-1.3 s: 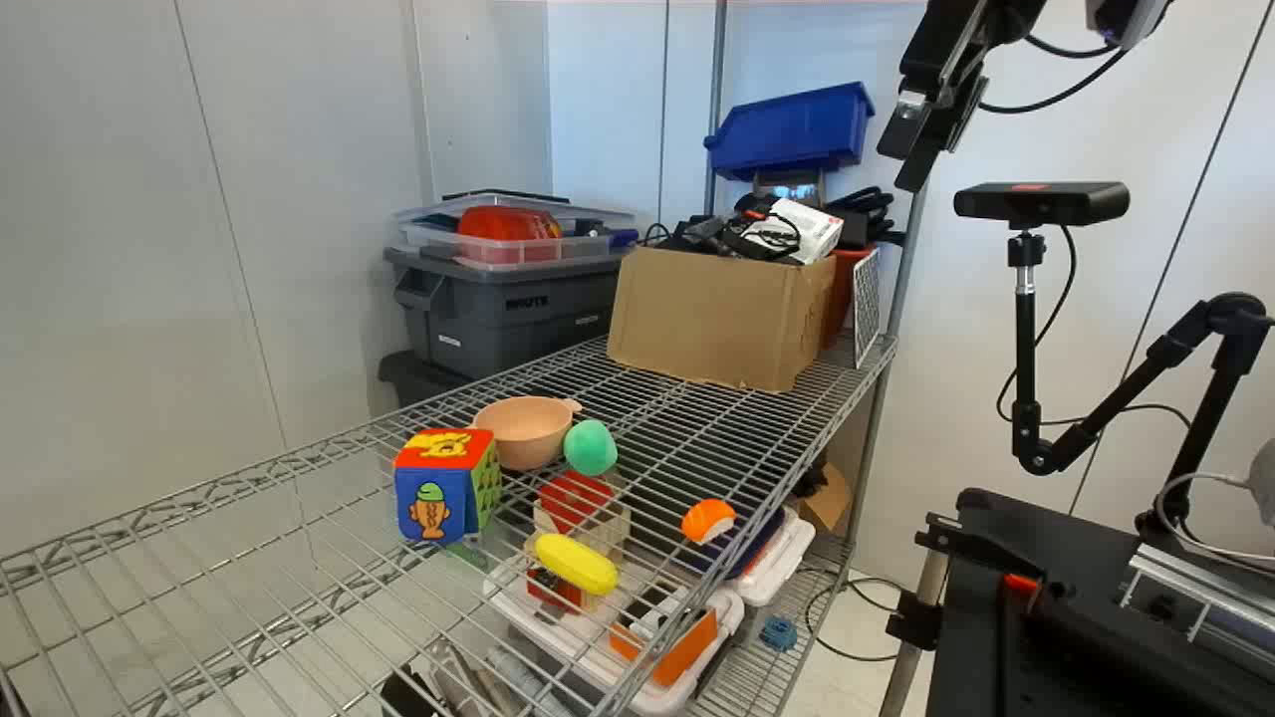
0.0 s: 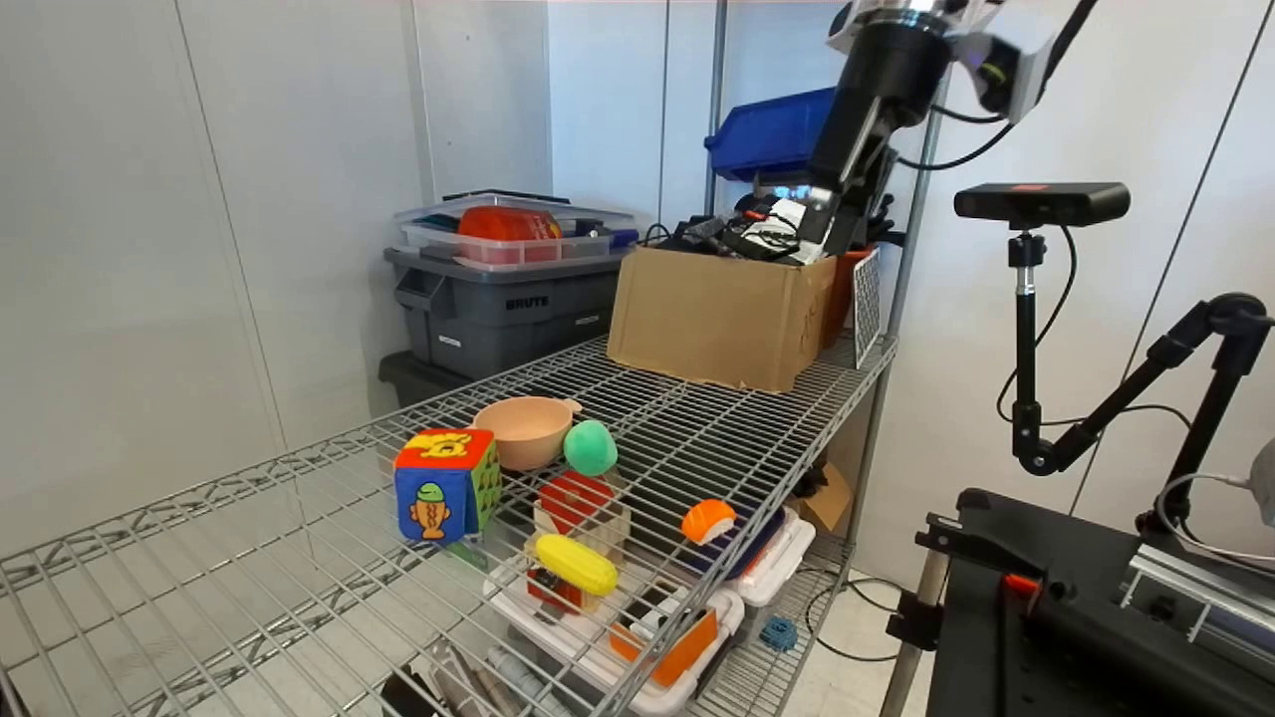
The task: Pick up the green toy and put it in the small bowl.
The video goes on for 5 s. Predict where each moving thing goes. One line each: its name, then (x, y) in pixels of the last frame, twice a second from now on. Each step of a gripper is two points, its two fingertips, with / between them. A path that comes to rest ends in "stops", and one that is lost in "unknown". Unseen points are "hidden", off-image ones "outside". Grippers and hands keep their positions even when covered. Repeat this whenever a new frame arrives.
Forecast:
green plush toy: (590, 446) (590, 446) (591, 446) (592, 444) (593, 413) (595, 381) (573, 363) (542, 361) (525, 364) (516, 372) (515, 403)
gripper: (831, 255)/(808, 245) (699, 351)/(661, 365) (644, 406)/(600, 432) (604, 440)/(564, 466) (580, 448)/(563, 458) (597, 409)/(586, 415) (565, 370)/(554, 373) (538, 376)/(525, 379) (518, 373)/(504, 375) (511, 380)/(497, 382) (527, 384)/(487, 387)

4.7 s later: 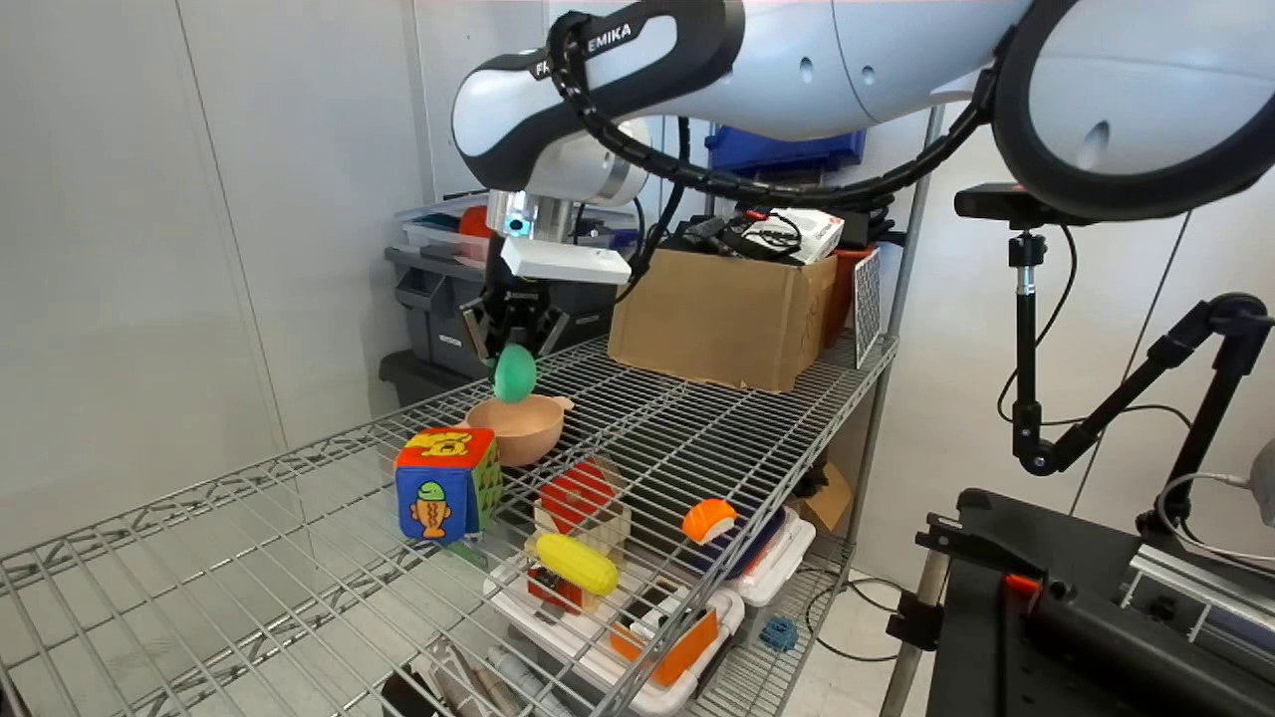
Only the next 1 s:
green plush toy: (514, 374) (517, 415) (532, 418)
gripper: (513, 383)/(497, 384) (534, 381)/(482, 385) (547, 381)/(482, 387)

